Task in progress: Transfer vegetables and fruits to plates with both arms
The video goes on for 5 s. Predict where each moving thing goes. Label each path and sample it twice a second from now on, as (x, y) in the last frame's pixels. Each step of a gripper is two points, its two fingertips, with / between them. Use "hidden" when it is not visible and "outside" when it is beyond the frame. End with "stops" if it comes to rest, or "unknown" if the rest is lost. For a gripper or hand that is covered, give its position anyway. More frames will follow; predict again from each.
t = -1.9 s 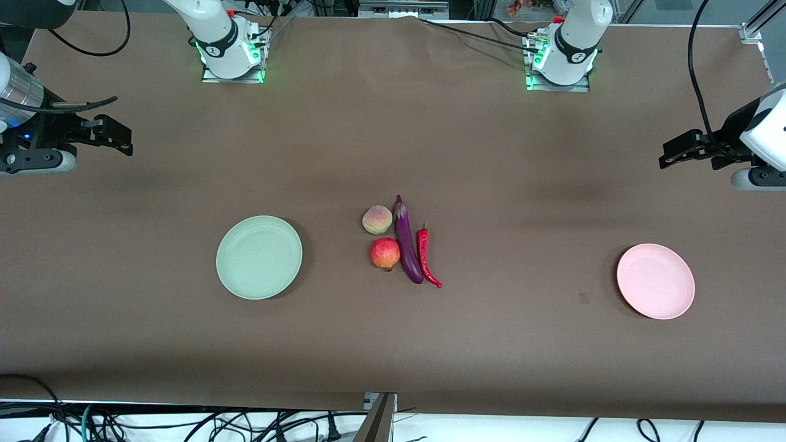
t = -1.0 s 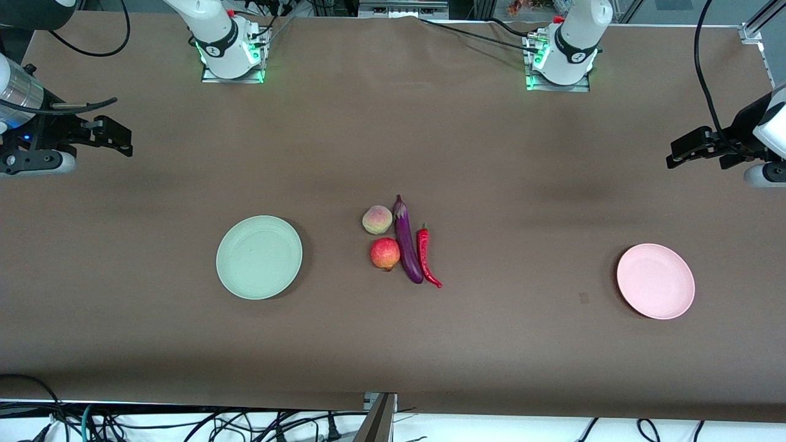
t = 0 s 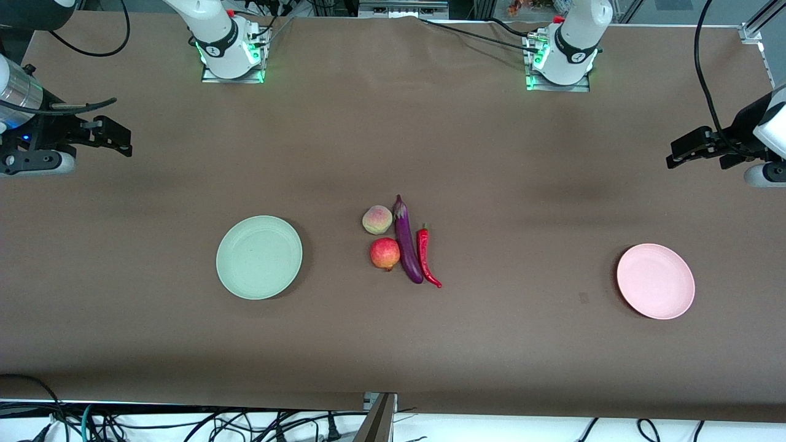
robot's left gripper: (669, 163)/(719, 163) (669, 163)/(719, 163) (671, 163)/(720, 163) (676, 164)/(727, 163) (673, 164)/(724, 164) (672, 164)/(724, 164) (672, 164)/(724, 164) (669, 164)/(720, 164) (661, 144)/(712, 144) (658, 148)/(707, 148) (607, 181)/(645, 180)
robot's right gripper: (77, 155)/(128, 152) (77, 155)/(128, 152) (77, 155)/(128, 153) (79, 157)/(130, 155) (101, 177)/(147, 174) (149, 198)/(192, 193) (255, 211)/(293, 211) (323, 217)/(358, 220) (357, 218)/(390, 221) stops

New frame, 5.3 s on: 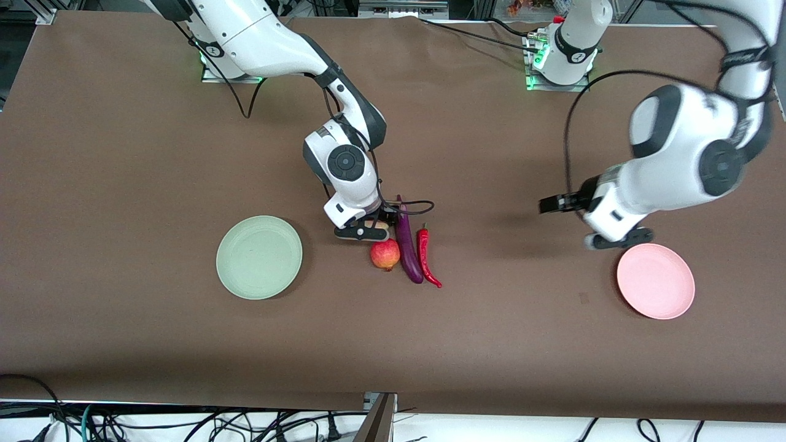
pale green-pink peach: (377, 222) (326, 235) (275, 247) (241, 256) (238, 258) (240, 258) (242, 258) hidden (242, 258) stops
red chili pepper: (426, 257) (426, 257) (426, 257) (426, 257) (427, 257) (428, 257) (431, 256) (442, 257) (471, 263) (558, 264) (638, 265)
robot's left gripper: (545, 207)/(581, 203) (463, 238)/(495, 232) (428, 251)/(458, 244) (419, 248)/(449, 241) (419, 249)/(449, 242) (416, 248)/(446, 242) (421, 248)/(443, 244) (431, 250)/(438, 249) (457, 260)/(464, 260) (555, 260)/(562, 261) (632, 251)/(639, 254)
robot's right gripper: (362, 222)/(388, 224) (347, 223)/(374, 225) (267, 242)/(297, 242) (215, 256)/(245, 255) (223, 258)/(251, 258) (225, 260)/(253, 260) (223, 269)/(257, 268) (263, 256)/(299, 256) (312, 251)/(346, 255) (346, 248)/(378, 254) (361, 251)/(392, 256)

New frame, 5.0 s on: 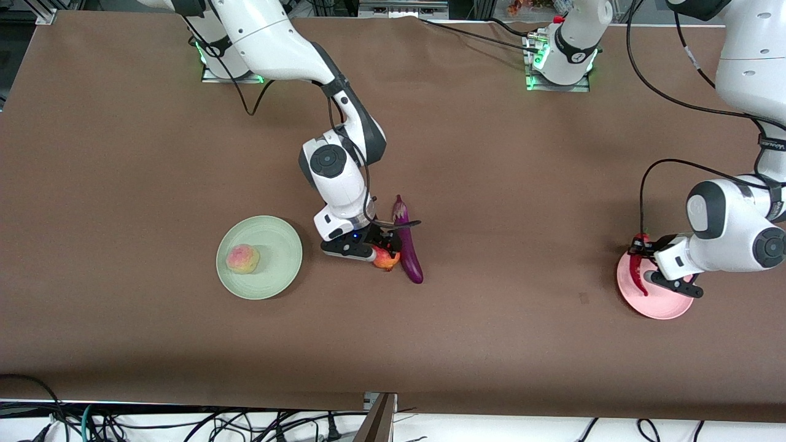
red pomegranate: (384, 253) (385, 255) (381, 257) (358, 256) (311, 249) (274, 244) (267, 246) (260, 235) (258, 230) (259, 233) (260, 236)
red chili pepper: (637, 265) (646, 268) (652, 273) (653, 278) stops
robot's left gripper: (629, 252)/(637, 254) (642, 253)/(649, 256) (648, 259)/(655, 262) (649, 266)/(657, 269) (647, 268)/(663, 276) (639, 266)/(671, 281) (572, 266)/(602, 272) (448, 266)/(479, 259) (402, 247)/(432, 239) (394, 243)/(423, 235) (403, 243)/(415, 240)
robot's right gripper: (360, 251)/(392, 256) (369, 252)/(399, 256) (372, 256)/(398, 259) (337, 254)/(366, 257) (277, 246)/(307, 248) (258, 242)/(288, 245) (251, 248)/(280, 251) (224, 258)/(260, 259) (144, 231)/(188, 223) (111, 198)/(156, 189) (86, 177)/(137, 163)

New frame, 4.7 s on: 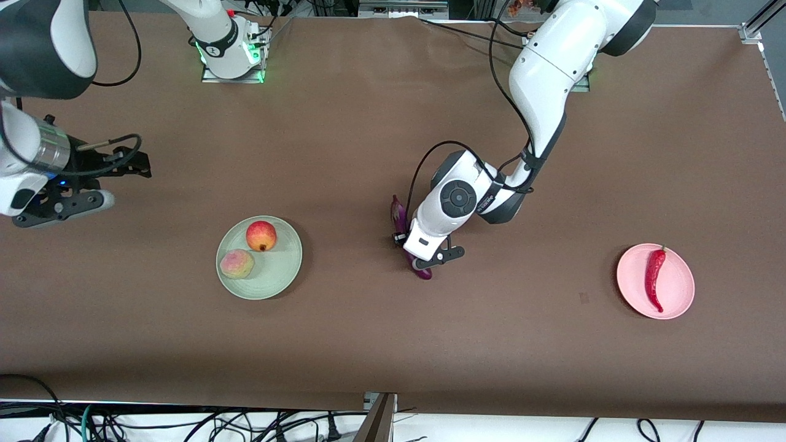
purple eggplant: (408, 239) (413, 242) (472, 256) (568, 272) (619, 278) (632, 277) (645, 275) stops
robot's left gripper: (399, 243)/(420, 238) (406, 246)/(417, 243) (465, 264)/(476, 263) (567, 273)/(579, 277) (628, 270)/(638, 277) (642, 270)/(652, 276) (640, 271)/(654, 279) (642, 265)/(671, 283) (657, 230)/(696, 243) (672, 156)/(726, 164) (668, 159)/(717, 164)
robot's right gripper: (100, 186)/(146, 174) (54, 160)/(108, 148) (69, 147)/(119, 136) (70, 142)/(120, 135) (74, 140)/(123, 137) stops

